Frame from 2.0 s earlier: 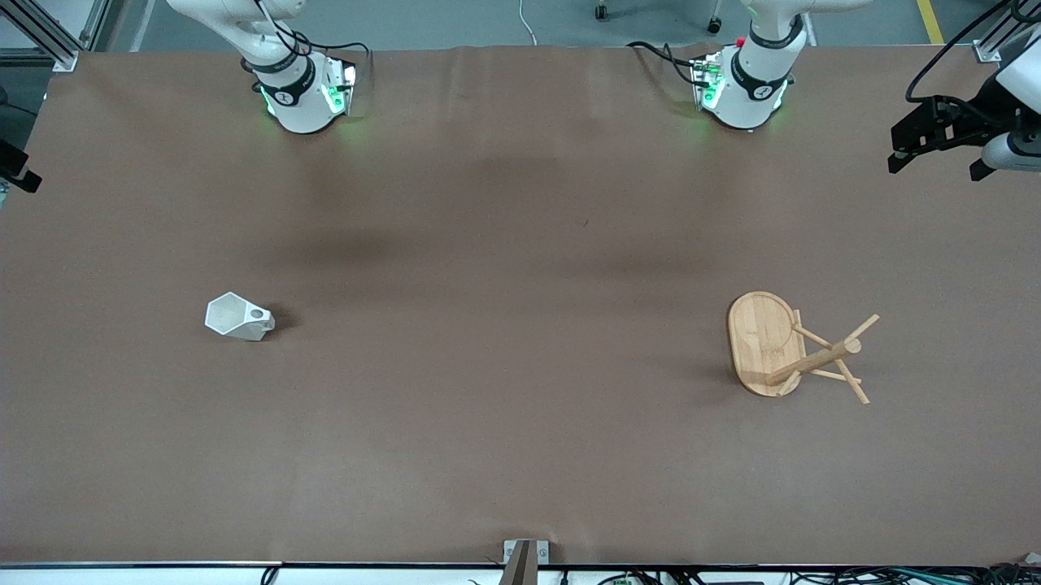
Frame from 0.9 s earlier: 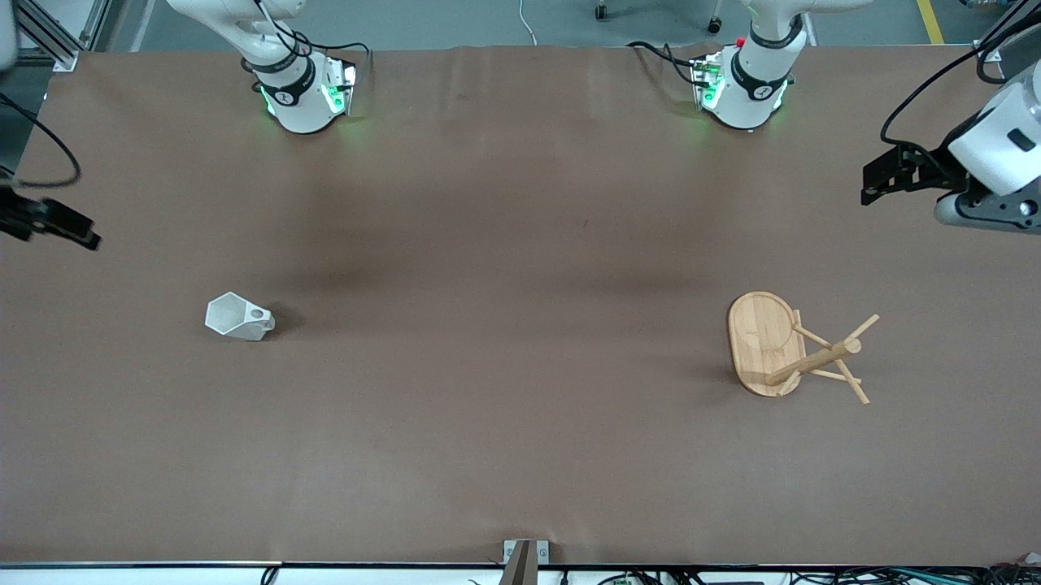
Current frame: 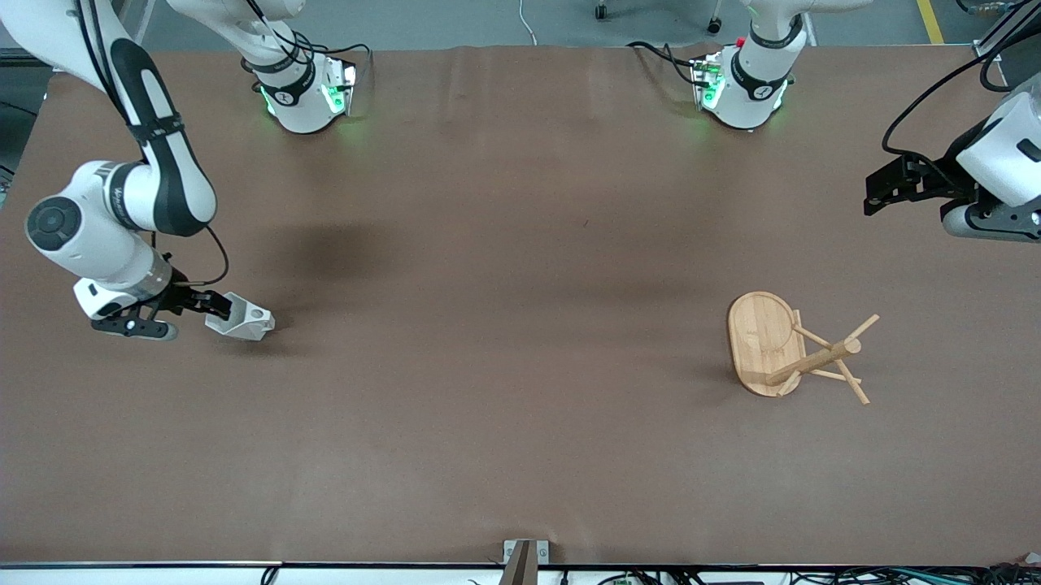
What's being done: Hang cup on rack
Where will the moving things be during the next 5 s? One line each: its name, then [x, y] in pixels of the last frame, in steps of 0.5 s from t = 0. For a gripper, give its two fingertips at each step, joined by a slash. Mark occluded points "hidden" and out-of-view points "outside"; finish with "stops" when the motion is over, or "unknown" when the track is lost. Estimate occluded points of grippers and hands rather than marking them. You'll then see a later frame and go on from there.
white faceted cup: [237, 317] [237, 317] [237, 317] [225, 312] [213, 306] [332, 282] [442, 241] [482, 203] [497, 180] [511, 170] [517, 167]
robot's left gripper: [870, 209]/[940, 215] [868, 210]/[939, 216] [866, 210]/[937, 216] [819, 200]/[888, 212] [787, 188]/[856, 206] [710, 145]/[772, 180] [664, 105]/[709, 160] [606, 110]/[635, 171] [569, 116]/[596, 177] [547, 111]/[571, 172] [532, 126]/[554, 186]
robot's right gripper: [179, 310]/[223, 315] [195, 312]/[230, 316] [205, 317]/[222, 319] [210, 319]/[212, 319] [183, 309]/[185, 309] [316, 289]/[318, 288] [425, 254]/[427, 253] [469, 215]/[469, 213] [482, 194]/[483, 193] [495, 186]/[496, 184] [502, 184]/[503, 183]

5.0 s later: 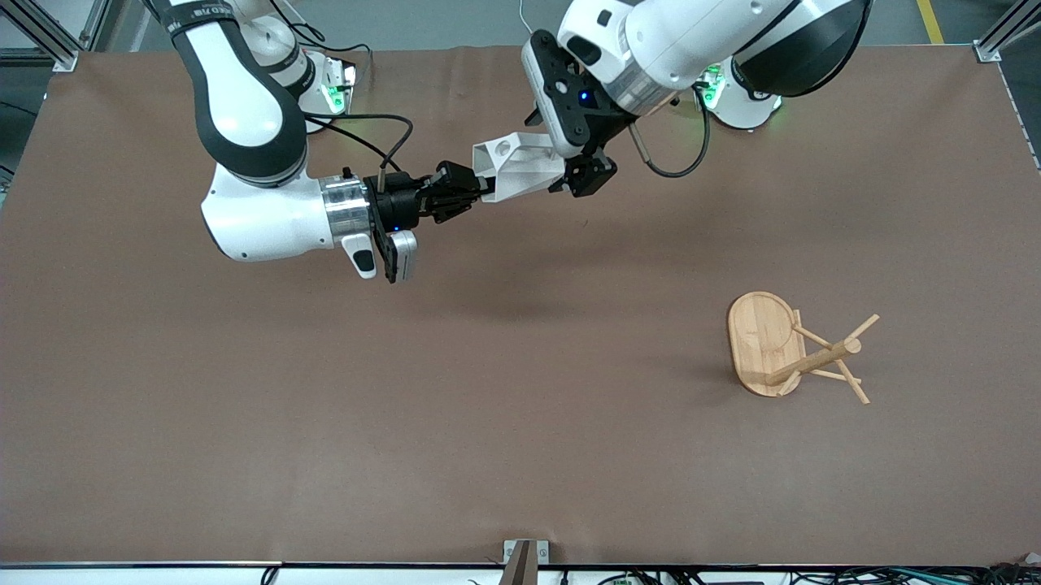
white faceted cup: [517, 167] [517, 167] [518, 169] [518, 173] [519, 177] [529, 191] [597, 246] [665, 282] [691, 297] [716, 308] [741, 314]
robot's left gripper: [532, 127]/[554, 187] [527, 133]/[548, 192] [523, 138]/[542, 197] [517, 146]/[533, 195] [521, 151]/[537, 199] [535, 166]/[551, 212] [597, 214]/[629, 252] [654, 252]/[699, 273] [676, 265]/[717, 283] [710, 280]/[746, 302] [729, 286]/[765, 306]
robot's right gripper: [502, 184]/[503, 183] [502, 184]/[503, 183] [502, 184]/[503, 183] [502, 188]/[502, 187] [501, 189]/[504, 182] [477, 209]/[491, 180] [358, 247]/[384, 212] [131, 227]/[182, 201] [18, 227]/[88, 221] [7, 217]/[74, 224] outside/[46, 213]

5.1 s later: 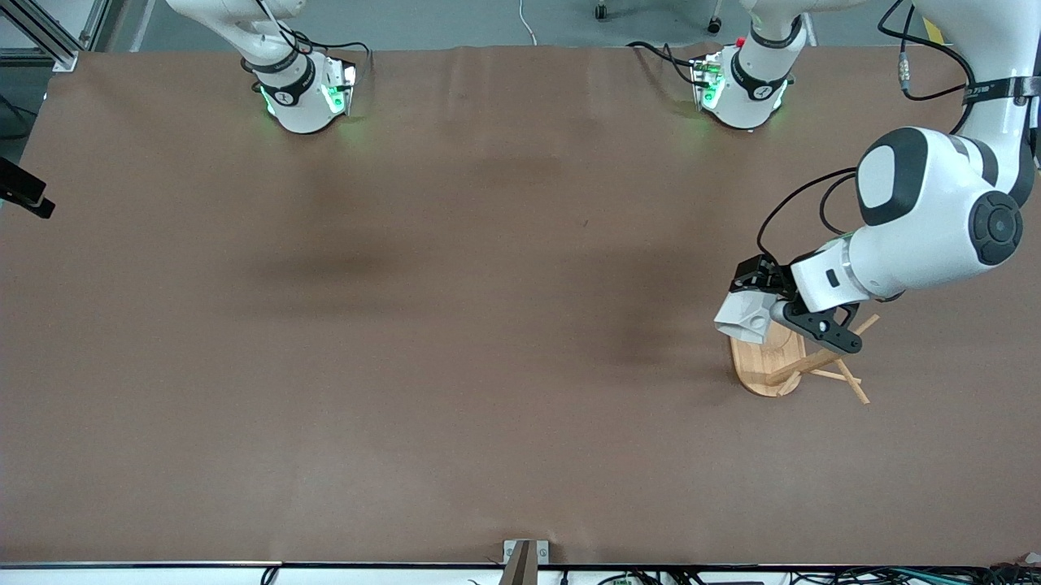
white faceted cup: [747, 315] [759, 318] [766, 320] [774, 322] [779, 324] [779, 325] [778, 327] [785, 334] [800, 367] [798, 361] [797, 357]
robot's left gripper: [735, 288]/[771, 306] [746, 290]/[781, 307] [754, 293]/[788, 309] [763, 295]/[797, 312] [768, 297]/[802, 314] [766, 297]/[799, 314] [766, 299]/[800, 316] [773, 306]/[805, 324] [775, 307]/[816, 328] [813, 281]/[862, 299] [879, 231]/[944, 246]

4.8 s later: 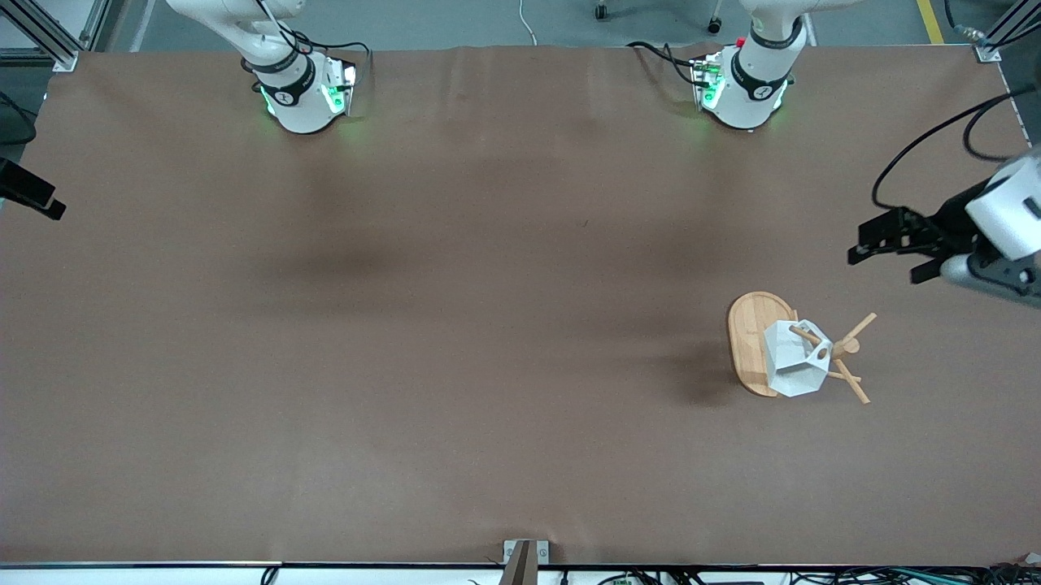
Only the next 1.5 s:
robot's left gripper: [855, 257]/[914, 274] [894, 189]/[966, 198] [893, 170]/[969, 178] [895, 172]/[969, 179]

